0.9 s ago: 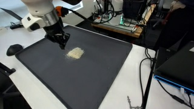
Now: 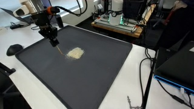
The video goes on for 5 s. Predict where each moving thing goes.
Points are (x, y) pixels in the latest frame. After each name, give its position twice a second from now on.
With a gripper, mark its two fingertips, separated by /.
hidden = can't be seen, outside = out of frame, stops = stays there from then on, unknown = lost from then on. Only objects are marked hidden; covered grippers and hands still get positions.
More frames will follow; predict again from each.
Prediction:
thin wooden stick: (59, 50) (63, 45) (67, 42) (70, 40) (72, 40) (72, 40) (73, 42) (73, 44) (73, 42) (75, 40) (78, 40)
gripper: (55, 44)/(56, 44) (60, 39)/(61, 39) (65, 37)/(65, 36) (69, 36)/(69, 35) (72, 36)/(72, 35) (72, 36)/(72, 35) (73, 38)/(73, 37) (74, 40)/(74, 39) (74, 37)/(74, 37) (75, 35)/(76, 35) (79, 34)/(80, 35)

